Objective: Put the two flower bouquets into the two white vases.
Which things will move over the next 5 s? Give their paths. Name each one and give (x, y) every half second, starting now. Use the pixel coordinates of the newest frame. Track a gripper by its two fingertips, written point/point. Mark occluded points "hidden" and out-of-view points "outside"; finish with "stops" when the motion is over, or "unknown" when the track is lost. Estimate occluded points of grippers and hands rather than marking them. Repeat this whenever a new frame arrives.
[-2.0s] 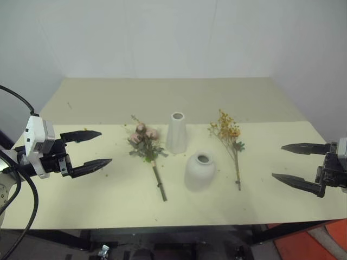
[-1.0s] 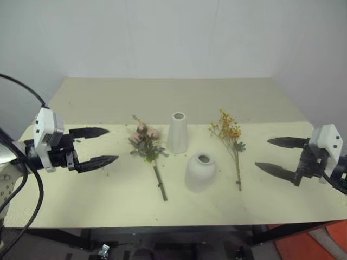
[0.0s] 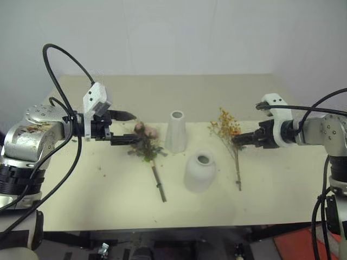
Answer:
pink rose bouquet: (147, 151) (147, 151) (147, 151) (149, 151) (151, 151) (153, 152) (113, 86) (140, 34) (174, 18) (183, 34) (186, 45)
left gripper: (137, 118)/(142, 139) (139, 141)/(144, 155) (142, 165)/(146, 171) (146, 168)/(150, 172) (148, 167)/(152, 170) (150, 166)/(153, 168) (113, 118)/(116, 119) (147, 70)/(149, 71) (179, 55)/(182, 56) (186, 70)/(188, 72) (186, 80)/(188, 83)
right gripper: (234, 138)/(230, 141) (234, 125)/(231, 137) (234, 111)/(232, 132) (234, 110)/(233, 133) (234, 112)/(233, 135) (233, 113)/(233, 138) (231, 115)/(231, 139) (232, 106)/(225, 127) (235, 102)/(225, 122) (237, 104)/(227, 124) (237, 105)/(227, 125)

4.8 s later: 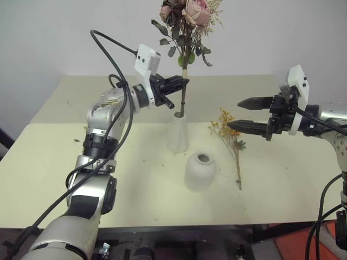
pink rose bouquet: (187, 43) (185, 48) (184, 54) (183, 71) (187, 83) (190, 84) (188, 84) (185, 84) stops
yellow flower bouquet: (230, 142) (230, 142) (230, 142) (230, 142) (230, 142) (230, 142) (229, 141) (227, 137) (247, 96) (268, 55) (246, 56)
left gripper: (187, 79)/(189, 81) (185, 83)/(187, 85) (183, 92)/(185, 94) (178, 97)/(187, 106) (163, 109)/(177, 125) (162, 119)/(168, 143) (166, 122)/(167, 151) (166, 123)/(166, 152) (165, 120)/(165, 148) (163, 116)/(163, 144) (157, 117)/(157, 143)
right gripper: (237, 105)/(227, 125) (236, 106)/(227, 125) (236, 106)/(227, 126) (237, 107)/(227, 126) (245, 115)/(232, 130) (240, 139)/(232, 147) (231, 151)/(228, 155) (228, 149)/(226, 152) (236, 119)/(235, 122) (244, 90)/(243, 92) (224, 95)/(223, 97)

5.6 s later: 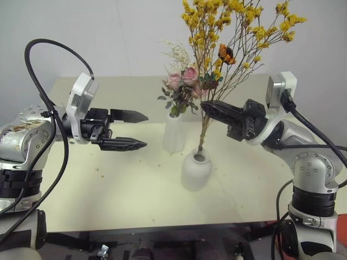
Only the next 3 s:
yellow flower bouquet: (220, 63) (214, 87) (208, 107) (204, 121) (203, 126) stops
left gripper: (149, 119)/(147, 144) (149, 121)/(147, 146) (149, 123)/(147, 148) (147, 125)/(147, 149) (134, 129)/(137, 151) (124, 135)/(131, 156) (121, 140)/(128, 161)
right gripper: (202, 102)/(200, 105) (199, 120)/(197, 122) (200, 134)/(198, 137) (223, 139)/(219, 150) (247, 137)/(241, 153) (259, 131)/(249, 150) (262, 133)/(250, 153)

